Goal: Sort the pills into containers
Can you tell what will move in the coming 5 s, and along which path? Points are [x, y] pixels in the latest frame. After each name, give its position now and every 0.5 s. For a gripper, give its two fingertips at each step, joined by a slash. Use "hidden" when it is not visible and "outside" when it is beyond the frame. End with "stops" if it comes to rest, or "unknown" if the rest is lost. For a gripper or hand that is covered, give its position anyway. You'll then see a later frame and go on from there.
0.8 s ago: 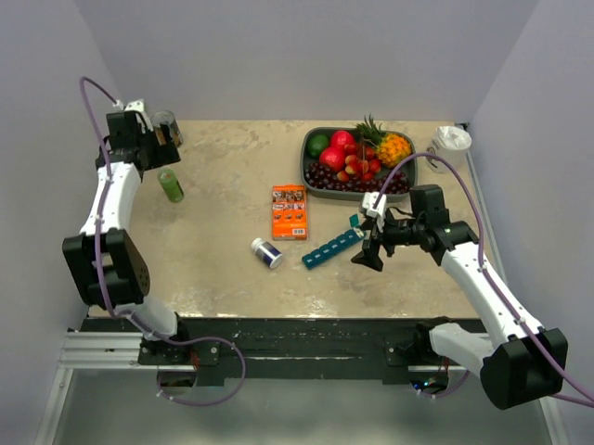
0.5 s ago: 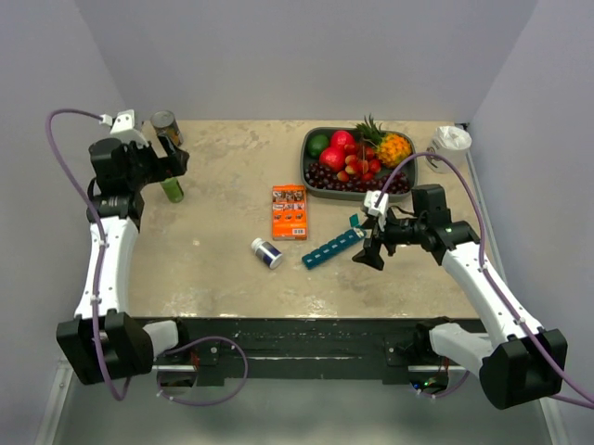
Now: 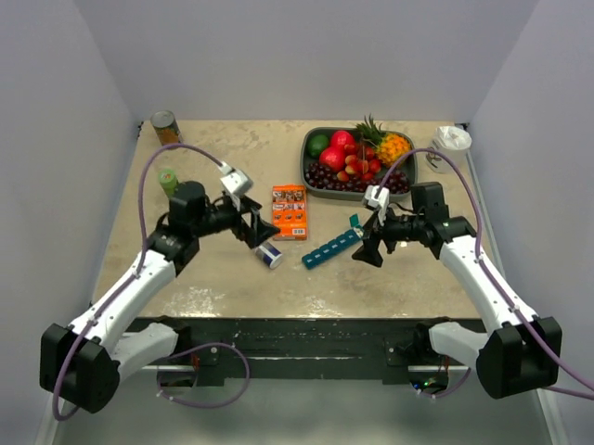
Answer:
robot's left gripper: [261, 206]/[279, 228] [310, 241]/[320, 268] [326, 237]/[334, 255] [323, 246]/[329, 258] [324, 246]/[330, 259] stops
robot's right gripper: [353, 255]/[363, 228] [359, 230]/[369, 214] [366, 225]/[373, 217] [366, 224]/[370, 220] [357, 214]/[359, 211] [354, 214]/[355, 214] [357, 219]/[357, 219] [361, 234]/[361, 233] [363, 238]/[364, 238] [365, 225]/[366, 224] [364, 233]/[365, 232]

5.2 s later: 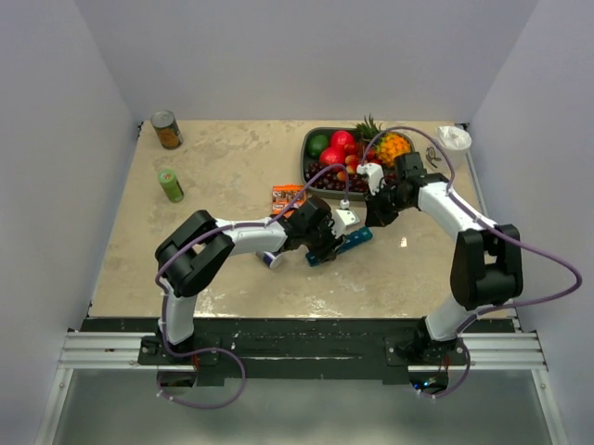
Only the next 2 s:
robot's left gripper: [329, 246]/[335, 257] [329, 246]/[335, 257] [328, 243]/[337, 257] [319, 226]/[336, 248] [246, 185]/[275, 204]
robot's right gripper: [366, 224]/[367, 224] [366, 236]/[366, 236] [368, 226]/[370, 224] [376, 219]/[395, 199] [403, 175]/[440, 164]

